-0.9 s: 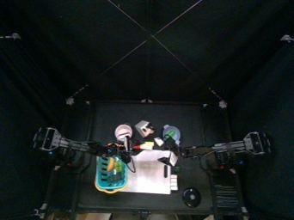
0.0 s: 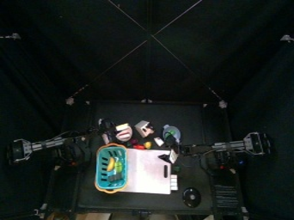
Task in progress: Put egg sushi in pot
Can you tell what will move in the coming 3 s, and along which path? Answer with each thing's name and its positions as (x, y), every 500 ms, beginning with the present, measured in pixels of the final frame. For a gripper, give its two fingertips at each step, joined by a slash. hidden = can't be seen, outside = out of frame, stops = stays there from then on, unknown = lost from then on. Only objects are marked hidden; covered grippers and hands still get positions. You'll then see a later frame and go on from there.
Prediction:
left gripper: (120, 125)/(121, 130) (121, 125)/(122, 130) (123, 125)/(124, 131) (123, 124)/(125, 132) (119, 122)/(121, 131) (120, 125)/(121, 133) (123, 130)/(124, 139)

